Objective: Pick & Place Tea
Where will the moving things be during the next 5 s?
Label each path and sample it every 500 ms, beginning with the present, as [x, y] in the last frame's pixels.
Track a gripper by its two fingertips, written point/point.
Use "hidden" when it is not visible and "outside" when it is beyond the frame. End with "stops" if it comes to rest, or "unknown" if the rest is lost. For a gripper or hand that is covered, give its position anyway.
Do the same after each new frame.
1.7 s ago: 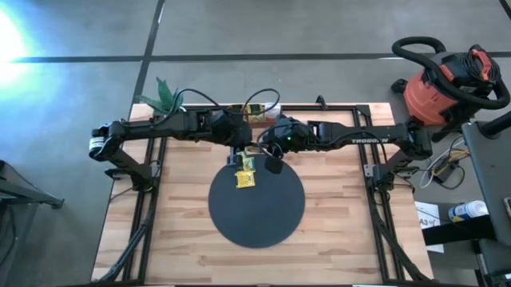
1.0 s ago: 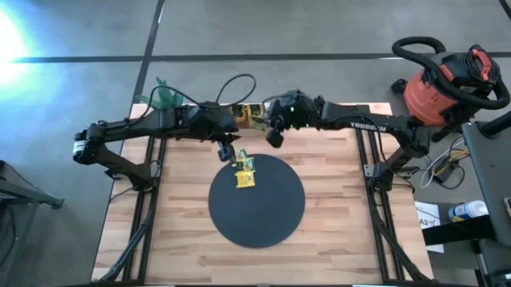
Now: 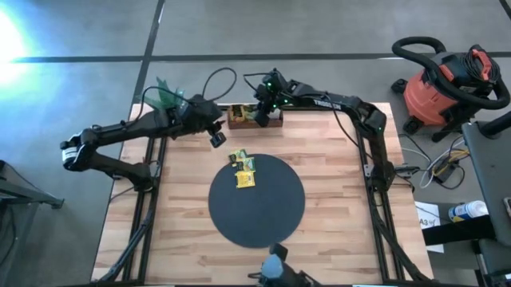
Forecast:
green and yellow tea packet: [238, 156] [238, 156] [238, 156] [238, 156] [238, 156] [238, 156] [239, 156] [240, 155] [245, 155] [248, 156] [249, 159]
robot's left gripper: [222, 116]/[225, 121] [223, 106]/[227, 111] [222, 103]/[226, 108] [222, 103]/[226, 108] [221, 108]/[225, 112] [221, 141]/[225, 144] [222, 157]/[225, 160] [231, 156]/[234, 158] [237, 154]/[240, 155] [244, 151]/[247, 152] [248, 150]/[250, 151]
robot's right gripper: [253, 110]/[253, 110] [260, 111]/[260, 111] [259, 111]/[259, 111] [261, 115]/[261, 115] [261, 117]/[263, 112] [265, 130]/[266, 125] [257, 150]/[259, 147] [257, 156]/[259, 154] stops

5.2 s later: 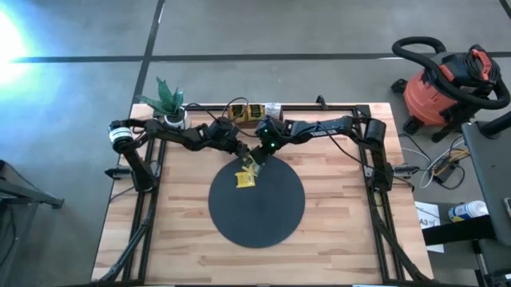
green and yellow tea packet: [252, 167] [263, 175] [263, 175] [260, 178] [258, 181] stops
robot's left gripper: [249, 150]/[249, 150] [249, 151]/[249, 151] [252, 162]/[252, 162] [249, 160]/[249, 160] [250, 158]/[250, 158] [248, 159]/[248, 159] [242, 171]/[242, 171] [245, 165]/[245, 165] [246, 157]/[246, 157] [261, 174]/[261, 174] [253, 177]/[253, 177]
robot's right gripper: [253, 157]/[256, 155] [262, 149]/[263, 146] [266, 161]/[268, 159] [264, 166]/[266, 163] [256, 172]/[257, 169] [253, 164]/[254, 161] [257, 170]/[258, 167] [253, 178]/[254, 175] [254, 160]/[255, 158] [262, 159]/[263, 156] [261, 162]/[262, 158]

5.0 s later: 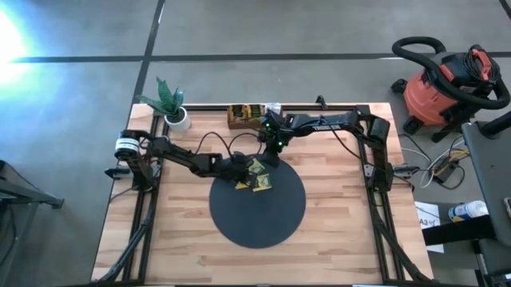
robot's right gripper: [261, 162]/[262, 158] [260, 159]/[260, 156] [259, 158]/[260, 154] [260, 153]/[261, 150] [259, 155]/[260, 152] [256, 165]/[258, 162] [255, 165]/[256, 162] [254, 163]/[256, 160] [252, 165]/[254, 162] [251, 164]/[252, 160] [251, 160]/[252, 157]

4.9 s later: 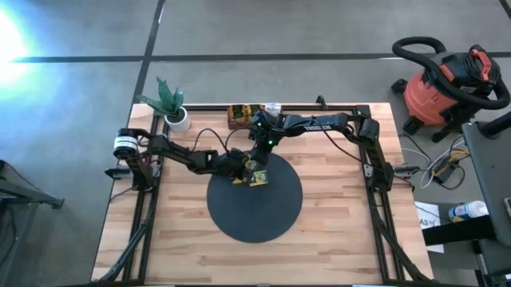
green and yellow tea packet: [250, 164] [251, 164] [251, 164] [251, 163] [251, 161] [249, 160] [248, 159] [248, 157] [244, 151] [246, 137] [246, 135]
robot's left gripper: [248, 175]/[248, 175] [248, 176]/[248, 176] [248, 176]/[248, 176] [248, 172]/[248, 172] [248, 172]/[248, 172] [248, 171]/[248, 171] [250, 170]/[250, 170] [249, 166]/[249, 166] [230, 144]/[230, 144] [230, 136]/[230, 136] [232, 135]/[233, 135]
robot's right gripper: [251, 160]/[252, 157] [252, 148]/[255, 142] [254, 141]/[257, 137] [253, 152]/[257, 148] [256, 158]/[260, 154] [254, 161]/[257, 158] [252, 163]/[254, 160] [254, 158]/[254, 158] [250, 152]/[250, 152] [251, 140]/[251, 140] [250, 138]/[250, 138]

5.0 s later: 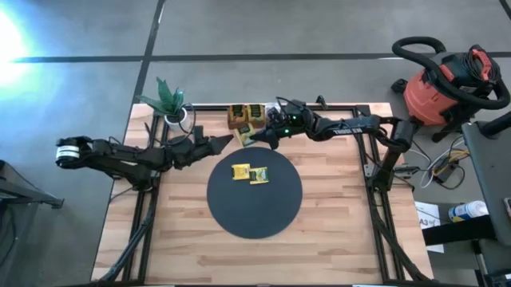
green and yellow tea packet: [246, 135] [245, 134] [244, 133] [244, 132] [244, 132] [245, 135] [245, 137] [246, 140] [252, 149] [266, 148] [268, 148]
robot's left gripper: [232, 135]/[233, 135] [240, 138]/[241, 138] [238, 140]/[240, 141] [237, 138]/[239, 138] [237, 137]/[239, 138] [237, 137]/[239, 138] [241, 137]/[242, 137] [243, 139]/[243, 139] [249, 148]/[249, 149] [264, 147]/[264, 147] [267, 146]/[267, 146]
robot's right gripper: [250, 138]/[250, 138] [247, 137]/[247, 137] [250, 128]/[250, 128] [249, 133]/[249, 133] [249, 136]/[249, 136] [248, 139]/[248, 139] [248, 139]/[248, 139] [251, 142]/[252, 139] [263, 142]/[262, 136] [271, 144]/[269, 137] [273, 145]/[272, 141]

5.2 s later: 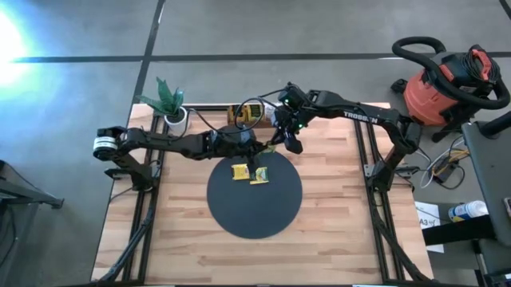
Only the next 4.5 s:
green and yellow tea packet: [269, 147] [267, 143] [262, 125] [254, 114] stops
robot's left gripper: [267, 146]/[267, 146] [262, 143]/[264, 147] [248, 148]/[252, 151] [230, 145]/[234, 147] [219, 145]/[222, 146] [218, 145]/[221, 147] [217, 145]/[221, 146] [216, 143]/[219, 143] [216, 142]/[219, 143] [220, 145]/[223, 146]
robot's right gripper: [273, 145]/[272, 142] [273, 140]/[273, 140] [266, 126]/[266, 126] [257, 113]/[257, 113] [258, 115]/[258, 115] [259, 118]/[259, 118] [254, 116]/[254, 112] [252, 117]/[253, 114] [252, 115]/[252, 114] [257, 127]/[257, 125]

